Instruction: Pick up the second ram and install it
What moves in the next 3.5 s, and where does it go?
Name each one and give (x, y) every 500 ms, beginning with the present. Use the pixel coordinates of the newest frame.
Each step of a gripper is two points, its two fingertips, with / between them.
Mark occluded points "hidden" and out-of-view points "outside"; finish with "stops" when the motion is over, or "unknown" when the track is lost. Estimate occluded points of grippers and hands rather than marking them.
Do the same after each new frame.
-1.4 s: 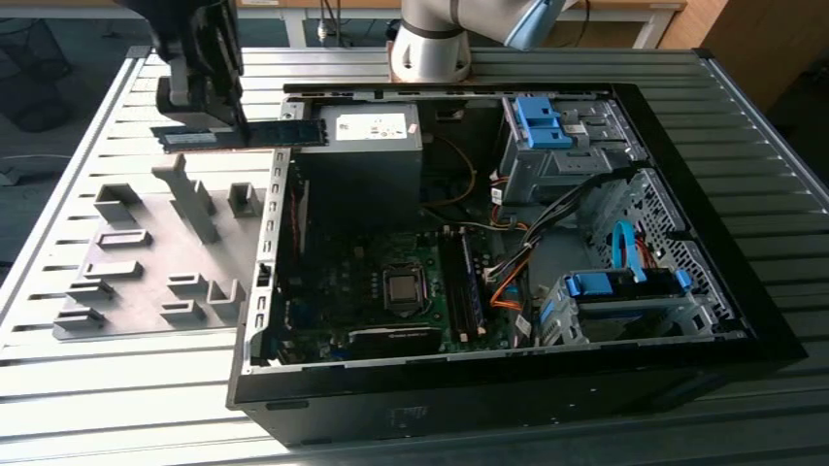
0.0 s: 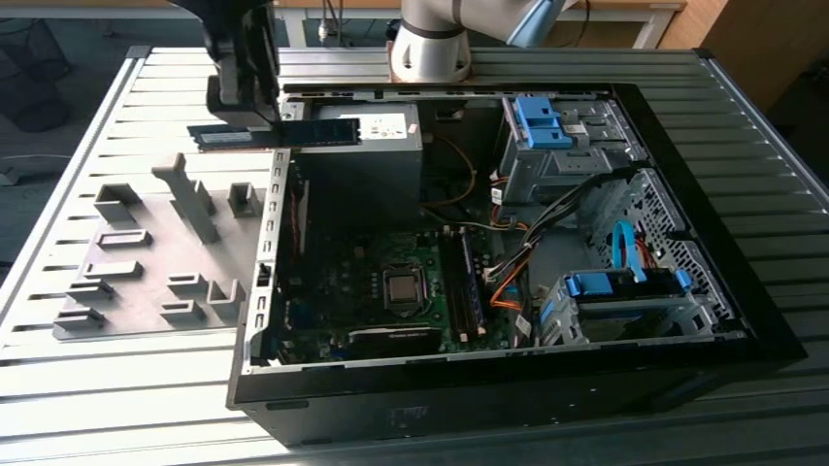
RAM stick: (275, 135) (286, 134) (296, 133) (301, 133) (305, 133) (313, 133) (325, 133) (340, 133)
gripper: (266, 154)/(265, 158) (277, 154)/(276, 158) (287, 153)/(287, 157) (296, 153)/(296, 157) (296, 153)/(296, 157) (300, 153)/(299, 157) (315, 152)/(315, 156) (332, 151)/(332, 155)

